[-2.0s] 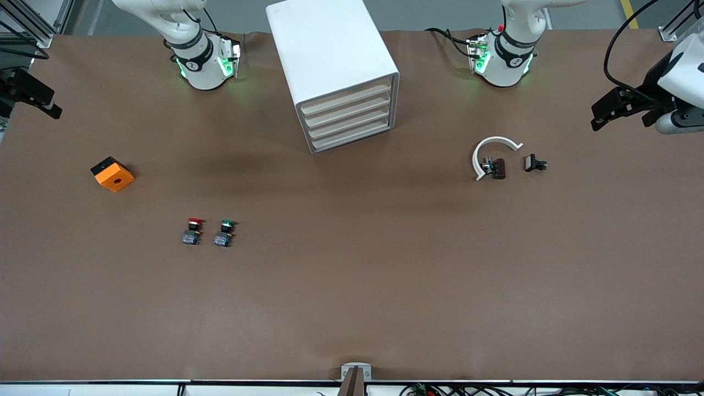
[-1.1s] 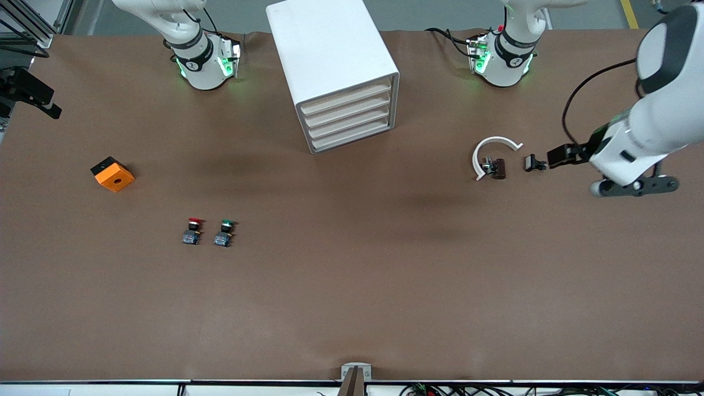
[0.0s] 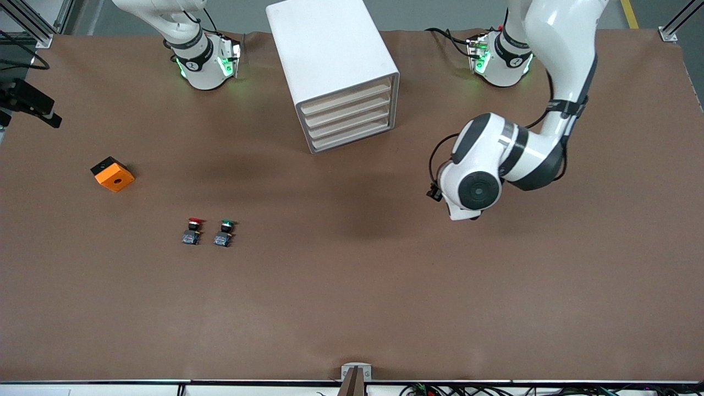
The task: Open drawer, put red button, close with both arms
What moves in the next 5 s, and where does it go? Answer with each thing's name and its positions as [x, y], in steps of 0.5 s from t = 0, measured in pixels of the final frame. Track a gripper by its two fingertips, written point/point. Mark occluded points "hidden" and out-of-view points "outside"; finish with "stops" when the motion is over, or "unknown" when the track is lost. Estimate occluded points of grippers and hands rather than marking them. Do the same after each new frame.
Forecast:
red push button: [192, 231] [192, 231] [192, 231] [192, 231] [192, 231] [192, 231] [192, 231] [192, 231] [193, 230] [198, 220] [232, 192]
white cabinet drawer: [334, 76] [334, 76] [334, 76] [334, 76] [334, 76] [335, 77] [336, 80] [340, 89] [348, 107] [356, 125] [356, 125]
robot's left gripper: [434, 183]/[451, 155] [406, 166]/[410, 138] [379, 151]/[379, 126] [363, 136]/[360, 116] [358, 120]/[355, 105] [355, 111]/[352, 101] [353, 106]/[352, 103] [359, 117]/[359, 115] [367, 135]/[366, 133] [374, 161]/[372, 153] [389, 187]/[384, 161]
robot's right gripper: [12, 123]/[59, 125] [36, 155]/[80, 156] [60, 177]/[101, 178] [99, 204]/[138, 205] [121, 215]/[156, 219] [148, 228]/[178, 232] [168, 238]/[196, 242] [176, 239]/[203, 242] [186, 238]/[198, 240] [185, 230]/[198, 233] [219, 203]/[232, 209]

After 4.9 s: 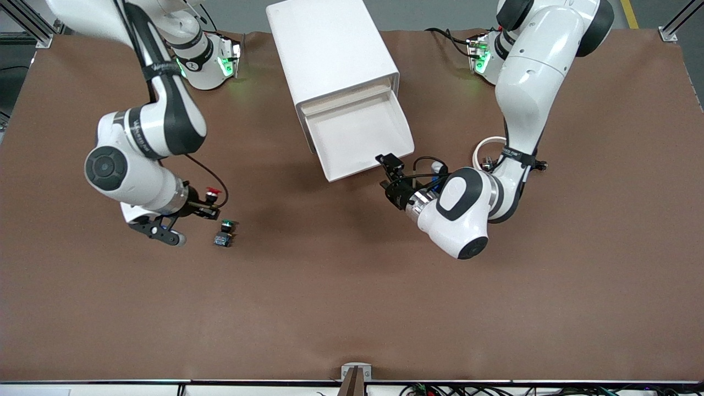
red push button: [210, 201] [285, 168] [341, 145] [367, 141] [379, 144] [387, 139] [390, 138] [392, 144] [393, 145] hidden hidden
robot's left gripper: [381, 179]/[377, 157] [415, 207]/[414, 176] [458, 222]/[475, 190] [507, 213]/[538, 189] [505, 206]/[542, 195] [469, 196]/[505, 189] [441, 195]/[475, 187] [427, 196]/[459, 188] [410, 192]/[441, 184] [380, 187]/[411, 182] [378, 190]/[408, 183]
robot's right gripper: [201, 210]/[214, 215] [273, 178]/[285, 187] [333, 141]/[341, 153] [352, 139]/[356, 151] [364, 142]/[367, 155] [373, 134]/[376, 147] [374, 136]/[378, 148] [374, 138]/[380, 155] [360, 131]/[379, 155] [339, 136]/[371, 147] [322, 153]/[355, 153]

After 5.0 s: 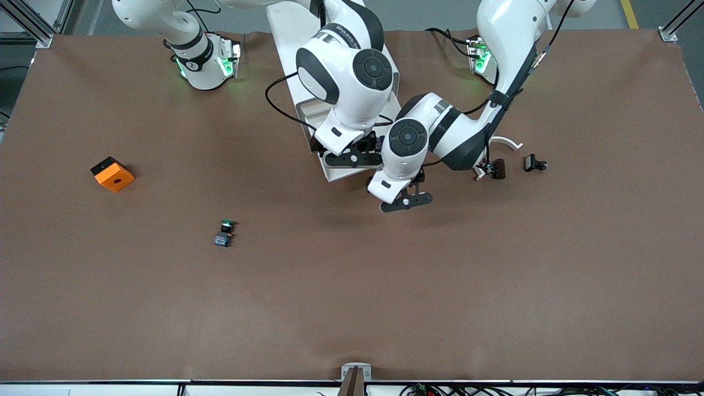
white cabinet drawer: [356, 125] [355, 123] [351, 114] [344, 98] [337, 82] [335, 77] stops
robot's left gripper: [378, 190]/[408, 183] [366, 181]/[395, 173] [358, 167]/[387, 160] [344, 150]/[373, 142] [334, 133]/[361, 124] [328, 127]/[355, 116] [341, 160]/[366, 144] [399, 212]/[424, 191] [459, 219]/[489, 202] [517, 213]/[555, 202] [584, 169]/[630, 167]
robot's right gripper: [322, 153]/[355, 153] [296, 179]/[331, 176] [233, 218]/[271, 212] [147, 244]/[187, 237] [94, 232]/[138, 227] [43, 211]/[89, 211] [29, 199]/[75, 200] [24, 180]/[70, 182] [13, 162]/[61, 164] [14, 139]/[62, 141] [15, 132]/[61, 135]

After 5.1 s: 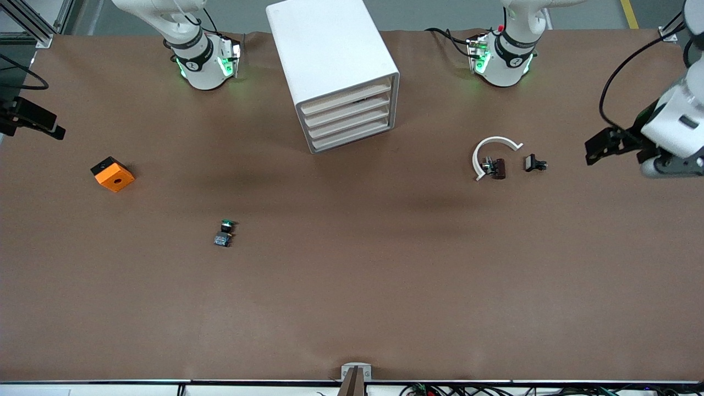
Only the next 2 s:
robot's left gripper: [589, 161]/[636, 159] [596, 135]/[645, 133] [595, 132]/[643, 130] [599, 124]/[648, 122] [598, 120]/[646, 118]
robot's right gripper: [17, 132]/[62, 135] [16, 130]/[62, 133] [14, 127]/[61, 130] [16, 122]/[62, 124] [17, 118]/[63, 120]

